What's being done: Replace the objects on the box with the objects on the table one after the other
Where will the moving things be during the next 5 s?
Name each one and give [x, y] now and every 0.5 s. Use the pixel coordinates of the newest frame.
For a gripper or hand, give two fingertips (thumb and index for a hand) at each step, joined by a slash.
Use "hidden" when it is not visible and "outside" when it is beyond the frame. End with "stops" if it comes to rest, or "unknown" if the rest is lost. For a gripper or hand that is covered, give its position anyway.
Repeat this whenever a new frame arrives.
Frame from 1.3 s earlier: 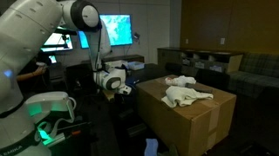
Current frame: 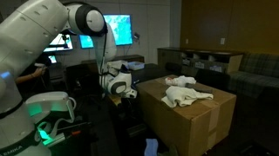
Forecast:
dark grey block: [126, 114] [126, 114] [126, 114] [126, 114] [127, 115] [127, 113] [123, 105] [119, 97] [120, 84] [129, 74] [140, 73]
human hand: [43, 67]/[46, 69] [42, 68]/[45, 69] [43, 68]/[46, 70] [43, 69]/[46, 71] [42, 67]/[45, 69] [41, 65]/[44, 67] outside outside outside [44, 30]/[47, 32] [53, 39]/[56, 41]
gripper: [127, 116]/[121, 109] [127, 117]/[121, 110] [126, 117]/[120, 111] [127, 119]/[121, 112] [126, 119]/[122, 113] [126, 118]/[123, 114] [124, 113]/[120, 109] [118, 102]/[114, 99] [120, 85]/[116, 82] [130, 71]/[126, 68] [143, 71]/[139, 70]

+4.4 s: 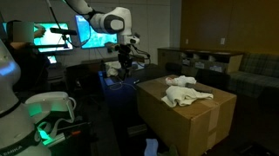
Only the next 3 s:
dark grey block: [126, 74] [138, 73] [147, 77] [151, 82] [153, 83] stops
human hand: [42, 29]/[45, 31] [51, 37]/[55, 39] [53, 43]/[57, 45] [51, 44]/[55, 46] [47, 39]/[51, 41] [38, 29]/[42, 30] outside
gripper: [127, 72]/[123, 70] [141, 69]/[137, 68] [149, 80]/[145, 78] [152, 85]/[148, 83] [155, 83]/[150, 81] [158, 78]/[151, 76] [151, 67]/[145, 65]

